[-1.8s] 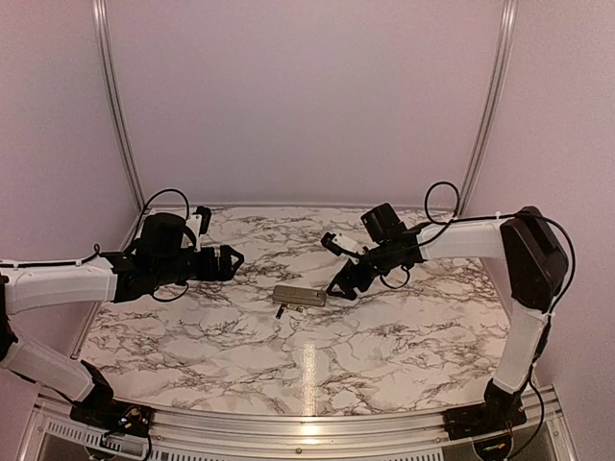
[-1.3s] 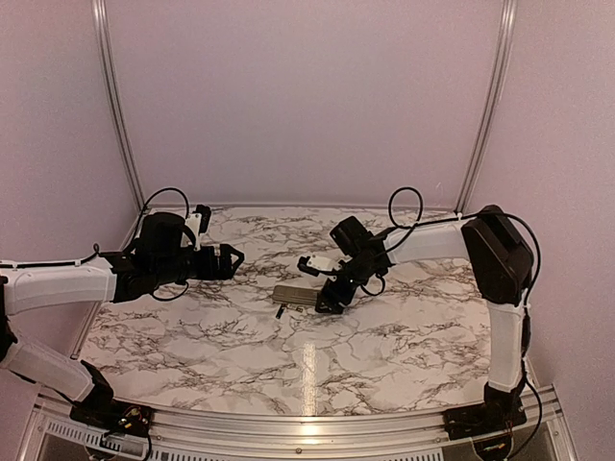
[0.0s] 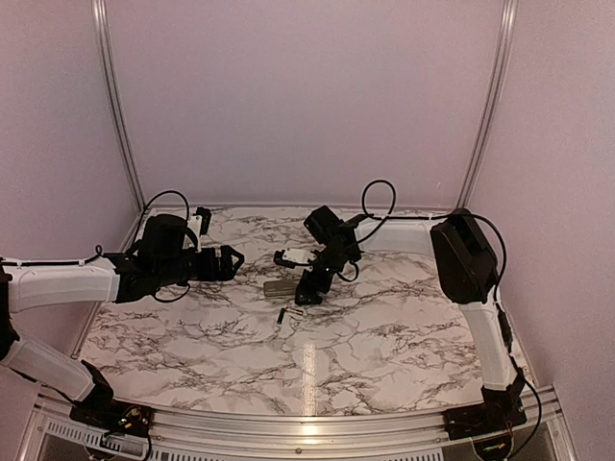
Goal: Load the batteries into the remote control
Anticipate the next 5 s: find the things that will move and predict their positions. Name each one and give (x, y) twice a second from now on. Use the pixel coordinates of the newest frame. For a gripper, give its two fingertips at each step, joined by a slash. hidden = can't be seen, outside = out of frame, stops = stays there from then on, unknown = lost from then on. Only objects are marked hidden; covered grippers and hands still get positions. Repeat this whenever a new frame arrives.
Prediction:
grey remote control: (289, 287) (289, 284) (297, 263) (304, 231) (300, 222) (294, 222) (292, 224) (289, 223) (287, 218) (305, 226) (315, 236)
grey battery cover: hidden hidden hidden (310, 228) (304, 234) hidden hidden (288, 233) (287, 231) (301, 239) (309, 249)
robot's left gripper: (212, 259)/(243, 258) (210, 258)/(241, 257) (191, 247)/(224, 240) (217, 243)/(246, 238) (265, 243)/(290, 240) (278, 245)/(301, 243) (282, 243)/(299, 239) (290, 239)/(298, 238) (279, 237)/(286, 236) (296, 248)/(299, 249) (298, 258)/(297, 260)
robot's right gripper: (298, 304)/(308, 279) (289, 294)/(294, 279) (297, 281)/(304, 271) (294, 210)/(307, 208) (291, 223)/(304, 227) (285, 219)/(298, 225) (283, 223)/(296, 229) (285, 219)/(300, 227) (304, 203)/(327, 208) (332, 216)/(343, 198) (333, 227)/(329, 214)

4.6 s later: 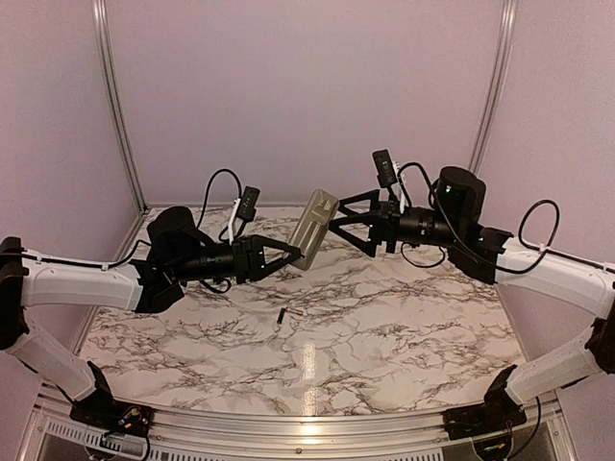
grey remote control: (312, 230) (316, 238) (319, 247) (322, 250) (322, 276) (323, 302) (324, 314) (324, 317) (323, 319) (321, 322) (320, 325)
grey battery cover: (307, 242) (309, 252) (312, 260) (315, 263) (317, 289) (319, 315) (320, 327) (320, 331) hidden (316, 339) (316, 340)
robot's left gripper: (298, 251)/(299, 252) (299, 260)/(298, 262) (304, 268)/(303, 270) (306, 266)/(306, 271) (257, 238)/(280, 263) (275, 285)/(289, 323) (298, 301)/(303, 328) (312, 317)/(313, 341) (313, 320)/(313, 343) (313, 312)/(313, 333) (311, 308)/(313, 335)
robot's right gripper: (331, 224)/(338, 206) (331, 227)/(327, 218) (325, 229)/(324, 226) (324, 229)/(324, 228) (327, 246)/(328, 247) (321, 283)/(323, 284) (321, 297)/(323, 299) (320, 298)/(322, 301) (319, 299)/(320, 301) (315, 304)/(317, 306) (315, 307)/(316, 309)

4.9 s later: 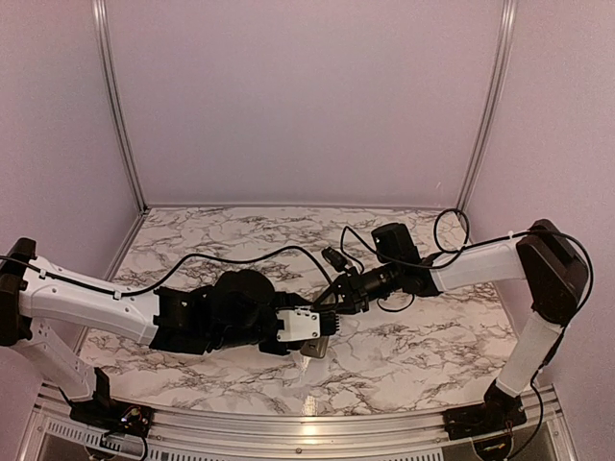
robot's left gripper: (311, 305)/(312, 330) (311, 321)/(310, 348) (315, 322)/(313, 349) (313, 321)/(312, 345) (313, 302)/(314, 331) (314, 316)/(312, 350) (316, 320)/(313, 355) (314, 319)/(312, 351) (312, 318)/(309, 349) (307, 296)/(308, 329) (303, 311)/(303, 341)

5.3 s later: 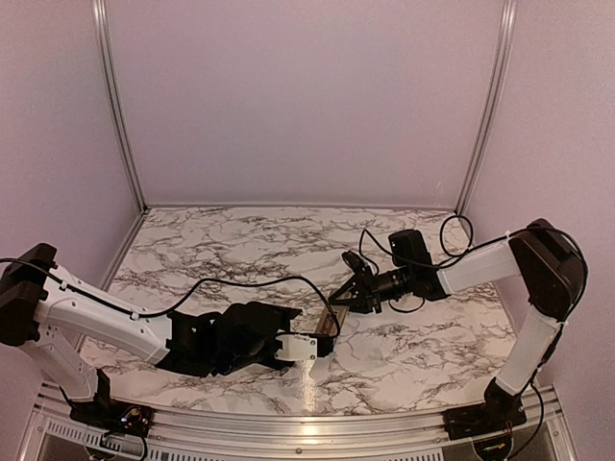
grey remote control: (331, 322) (347, 306) (350, 304) (352, 305) (353, 308) (353, 310) (350, 306) (338, 306) (333, 303) (330, 310) (326, 321)
black and copper battery: hidden (281, 316) (281, 316) (281, 316) hidden hidden (279, 308) (276, 293) (275, 321) (286, 324) (299, 320)
robot's left gripper: (298, 309)/(299, 340) (273, 276)/(290, 298) (261, 295)/(277, 302) (272, 299)/(285, 305) (273, 309)/(284, 314) (274, 311)/(277, 313) (271, 315)/(274, 316) (281, 282)/(282, 283) (274, 316)/(275, 319) (292, 308)/(295, 310) (296, 319)/(299, 321)
robot's right gripper: (331, 300)/(332, 304) (347, 288)/(349, 291) (352, 284)/(353, 286) (353, 286)/(355, 288) (354, 289)/(355, 291) (353, 292)/(355, 294) (352, 289)/(353, 291) (338, 291)/(339, 292) (333, 283)/(333, 284) (330, 290)/(331, 292) (328, 301)/(330, 305)

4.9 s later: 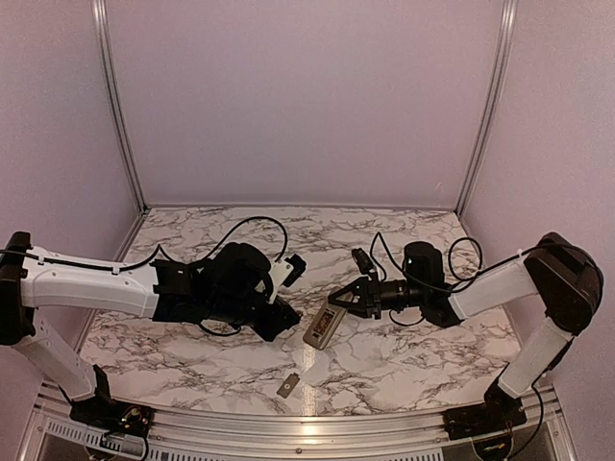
grey remote control: (327, 319) (325, 331) (325, 332) (327, 335) (327, 337) (327, 337) (327, 338) (327, 340) (329, 346) (328, 355) (325, 365)
black and copper battery: (297, 318) (307, 327) hidden hidden hidden hidden hidden (323, 343) (324, 352) (324, 362) (321, 371)
robot's left gripper: (295, 318)/(298, 320) (306, 327)/(309, 329) (311, 334)/(314, 336) (315, 338)/(318, 340) (316, 338)/(320, 340) (316, 337)/(323, 341) (315, 334)/(326, 340) (312, 327)/(330, 338) (296, 305)/(313, 328) (305, 352)/(306, 376) (312, 368)/(311, 386)
robot's right gripper: (329, 300)/(331, 303) (328, 310)/(329, 315) (328, 312)/(330, 316) (330, 315)/(332, 319) (330, 317)/(332, 321) (330, 318)/(332, 323) (330, 319)/(332, 324) (330, 320)/(332, 325) (329, 327)/(331, 331) (325, 336)/(327, 340) (319, 346)/(322, 349)

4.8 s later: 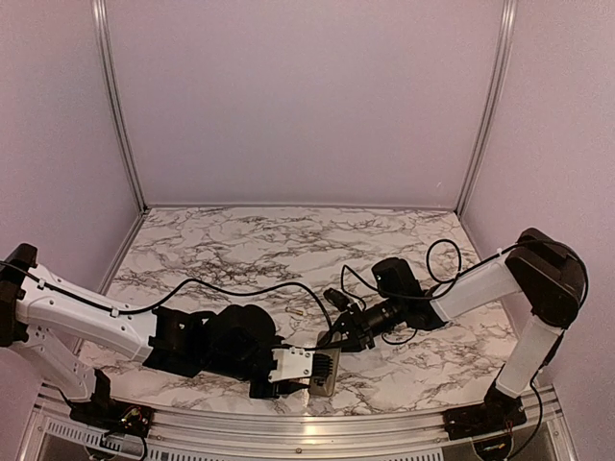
grey remote control: (326, 364) (324, 366) (324, 366) (323, 367) (323, 367) (322, 366) (323, 351) (322, 339) (322, 331) (325, 328) (327, 327)
black and copper battery: (321, 371) hidden hidden hidden hidden hidden (318, 359) (317, 347) (317, 339) (320, 336) (322, 334)
robot's left gripper: (310, 369)/(309, 387) (320, 372)/(319, 386) (320, 374)/(318, 386) (319, 378)/(318, 385) (320, 379)/(319, 384) (315, 373)/(315, 382) (282, 304)/(304, 352) (291, 316)/(320, 338) (296, 323)/(321, 340) (305, 328)/(321, 338) (292, 319)/(321, 337)
robot's right gripper: (320, 346)/(322, 349) (319, 348)/(321, 351) (319, 349)/(321, 352) (318, 350)/(320, 353) (317, 349)/(320, 352) (317, 349)/(319, 352) (319, 335)/(321, 338) (321, 314)/(323, 317) (321, 311)/(323, 314) (323, 308)/(325, 311) (325, 306)/(327, 308)

